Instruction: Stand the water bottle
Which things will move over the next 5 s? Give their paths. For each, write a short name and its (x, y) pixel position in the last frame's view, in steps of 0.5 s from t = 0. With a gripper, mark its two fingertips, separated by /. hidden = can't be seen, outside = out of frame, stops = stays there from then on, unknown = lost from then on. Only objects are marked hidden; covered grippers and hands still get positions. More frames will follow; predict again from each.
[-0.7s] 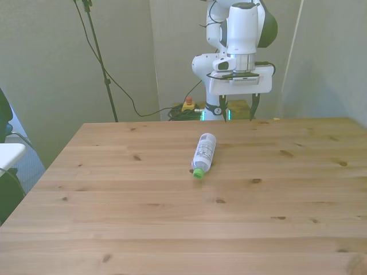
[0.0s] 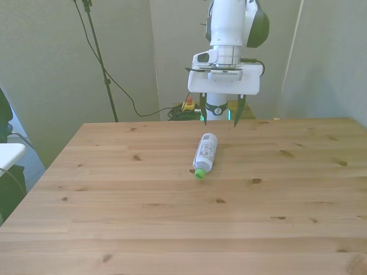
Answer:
water bottle with green cap: (205, 154) (205, 154) (205, 154) (208, 155) (209, 155) (209, 156) (213, 152) (206, 146) (190, 140) (180, 149) (175, 147)
robot gripper: (206, 125)/(235, 127) (199, 150)/(228, 153) (193, 170)/(222, 174) (191, 174)/(219, 179) (191, 176)/(217, 181) (198, 180)/(213, 183) (203, 176)/(215, 178) (191, 157)/(203, 160) (167, 129)/(177, 136) (160, 133)/(169, 140) (155, 125)/(164, 132)

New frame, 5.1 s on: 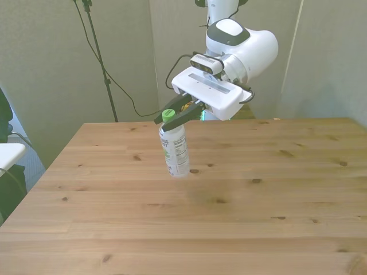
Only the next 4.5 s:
water bottle with green cap: (174, 146) (166, 174) (157, 201) (155, 226) (154, 241) stops
robot gripper: (155, 123)/(163, 130) (143, 148)/(151, 158) (133, 175)/(141, 187) (132, 199)/(140, 215) (130, 215)/(138, 232) (128, 215)/(139, 238) (130, 187)/(149, 213) (153, 154)/(181, 176) (192, 131)/(225, 143) (208, 121)/(239, 126)

